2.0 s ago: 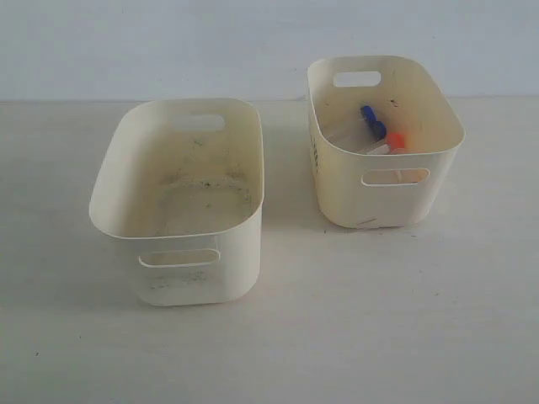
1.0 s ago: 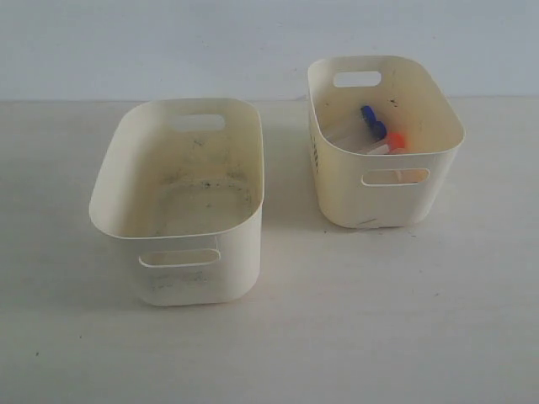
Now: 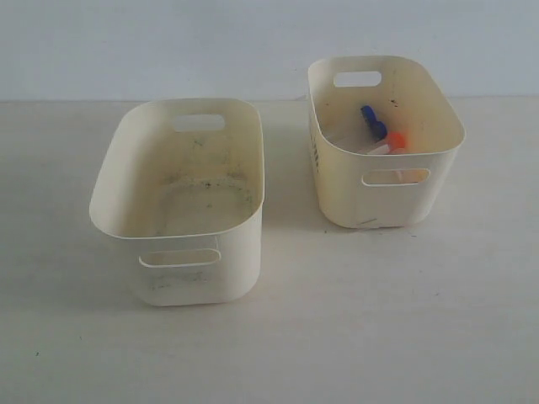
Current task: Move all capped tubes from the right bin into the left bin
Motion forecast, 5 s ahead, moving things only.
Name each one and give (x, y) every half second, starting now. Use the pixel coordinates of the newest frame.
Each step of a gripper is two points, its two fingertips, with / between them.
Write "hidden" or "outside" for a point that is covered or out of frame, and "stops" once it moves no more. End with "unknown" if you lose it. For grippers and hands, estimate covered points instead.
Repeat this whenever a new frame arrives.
black robot gripper: outside outside outside (426, 86)/(430, 102) (345, 80)/(364, 101) (322, 82)/(338, 108) (324, 103)/(336, 129) (329, 109)/(340, 135) (329, 116)/(340, 141) (318, 116)/(342, 146) (318, 123)/(340, 149)

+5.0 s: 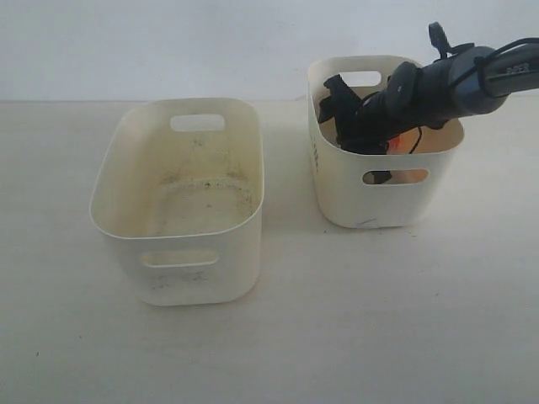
black robot gripper: (318, 123)/(340, 149) (320, 123)/(330, 142) (321, 130)/(333, 146) (321, 134)/(333, 148) (324, 127)/(339, 141) (341, 138)/(362, 144) (354, 133)/(376, 135) (364, 114)/(388, 113) (378, 97)/(404, 95) (387, 122)/(414, 120) (385, 130)/(399, 139)

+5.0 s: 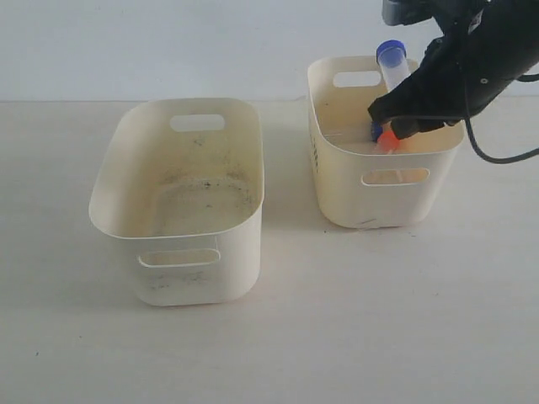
clear tube with blue cap: (398, 77) (382, 50) (232, 42) (193, 116) (189, 160) (184, 203) (173, 223) (157, 228) stops
black robot gripper: (385, 130)/(399, 139) (376, 114)/(392, 111) (227, 116)/(258, 119) (184, 178)/(207, 186) (179, 188)/(203, 195) (173, 197)/(198, 204) (179, 158)/(207, 166) (194, 88)/(225, 98) (288, 66)/(302, 66) (325, 66)/(335, 68) (331, 82)/(338, 85)

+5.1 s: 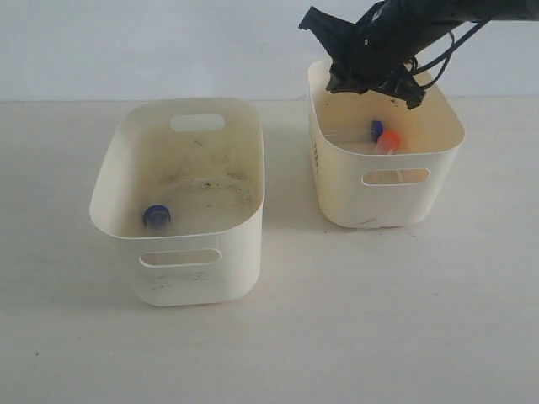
black robot gripper: (327, 89)/(333, 93) (353, 101)/(358, 105) (352, 124)/(361, 131) (345, 124)/(365, 140) (342, 137)/(364, 152) (338, 138)/(367, 154) (336, 131)/(377, 151) (344, 141)/(388, 158) (344, 152)/(386, 165) (346, 160)/(377, 171) (348, 157)/(372, 167)

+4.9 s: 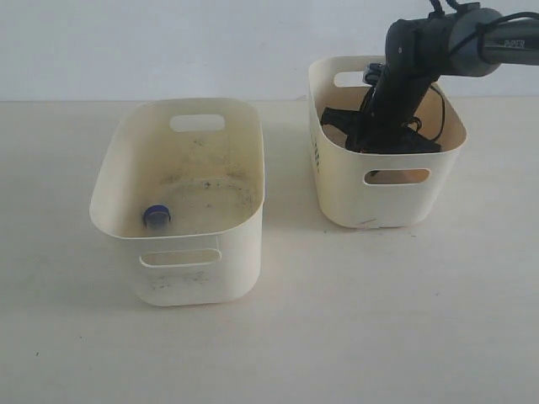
clear tube with orange cap: hidden (371, 123) (378, 95) (296, 83) (226, 102) (190, 155) (227, 205) (237, 215) stops
black robot gripper: (347, 165)/(371, 175) (352, 134)/(377, 143) (362, 104)/(387, 107) (277, 91)/(305, 93) (207, 110)/(236, 110) (170, 165)/(200, 161) (166, 170)/(201, 165) (237, 158)/(262, 155) (325, 144)/(336, 144) (363, 150)/(369, 150) (352, 150)/(389, 152)

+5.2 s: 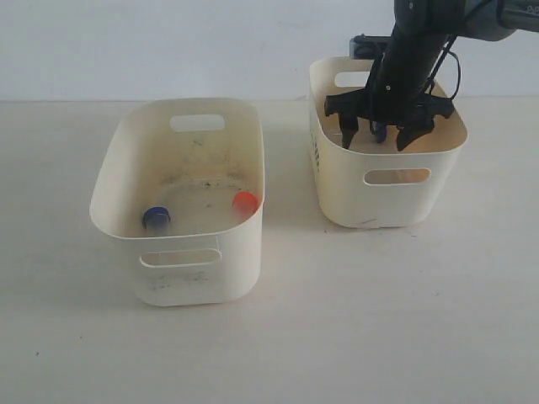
black robot gripper: (346, 149)/(399, 151) (348, 155)/(403, 158) (350, 161)/(406, 165) (351, 167)/(410, 172) (354, 168)/(415, 170) (350, 165)/(402, 171) (348, 149)/(401, 151) (357, 150)/(414, 146) (357, 164)/(416, 166) (357, 177)/(407, 182) (359, 182)/(398, 186)

